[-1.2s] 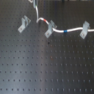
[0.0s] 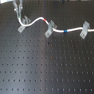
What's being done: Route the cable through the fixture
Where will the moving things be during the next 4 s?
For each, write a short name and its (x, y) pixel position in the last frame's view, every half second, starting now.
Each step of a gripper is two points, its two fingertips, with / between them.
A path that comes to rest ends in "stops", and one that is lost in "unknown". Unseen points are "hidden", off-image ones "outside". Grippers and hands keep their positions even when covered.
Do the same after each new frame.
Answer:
robot gripper: (18, 19)/(21, 18) (17, 18)/(19, 18) (18, 17)/(20, 17) (20, 16)/(23, 16) (21, 15)/(23, 14) (23, 13)/(25, 12) (23, 13)/(25, 12) (23, 13)/(25, 13) (23, 14)/(25, 13)

